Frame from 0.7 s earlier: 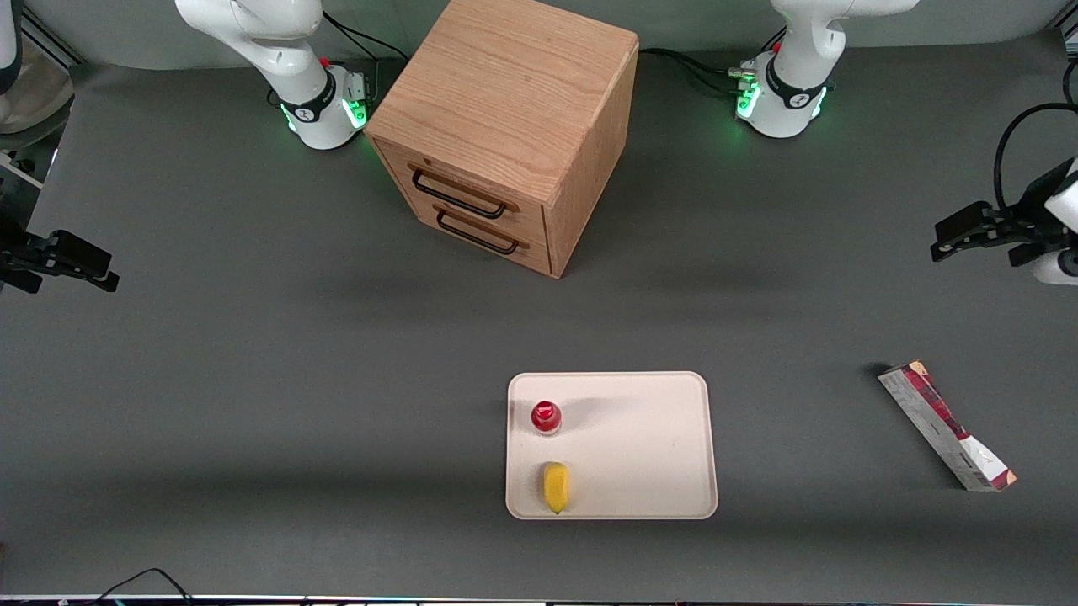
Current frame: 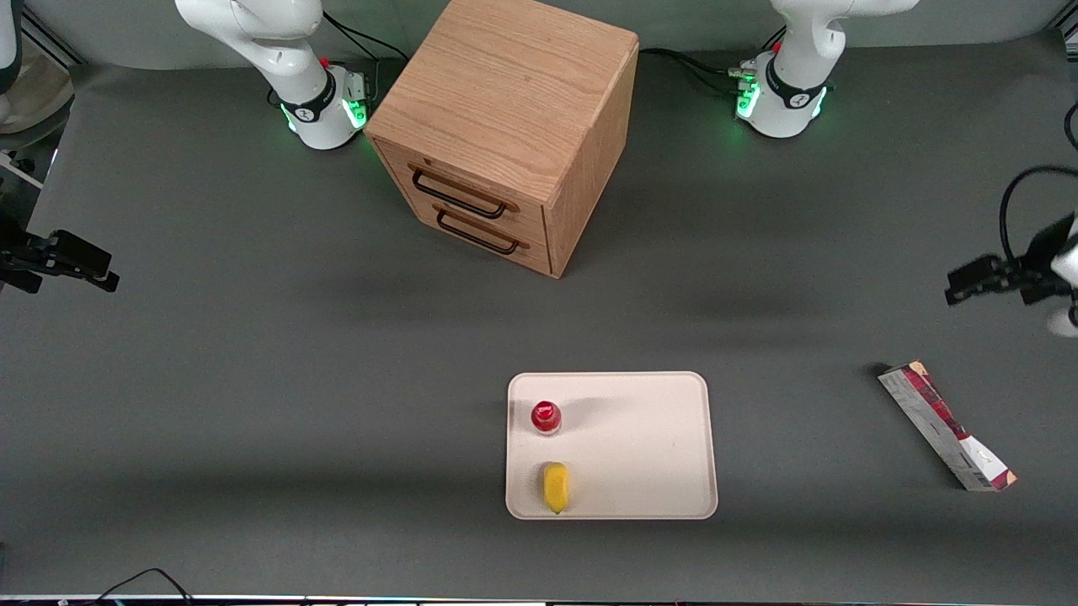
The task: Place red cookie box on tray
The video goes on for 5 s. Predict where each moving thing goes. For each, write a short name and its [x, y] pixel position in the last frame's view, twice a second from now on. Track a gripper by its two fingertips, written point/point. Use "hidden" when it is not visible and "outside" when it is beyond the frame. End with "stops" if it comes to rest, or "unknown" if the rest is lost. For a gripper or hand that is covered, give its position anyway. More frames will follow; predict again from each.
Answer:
red cookie box: [947, 428] [947, 428] [947, 428] [948, 430] [951, 433] [941, 420] [891, 406] [794, 415] [717, 425] [696, 436] [688, 440]
gripper: [949, 301]/[1019, 300] [955, 388]/[1017, 382] [926, 435]/[976, 424] [930, 434]/[947, 430] [944, 437]/[947, 436] [973, 419]/[977, 419] [882, 411]/[885, 411] [756, 409]/[759, 409] [704, 431]/[707, 431] [689, 441]/[691, 440] [679, 443]/[682, 443]

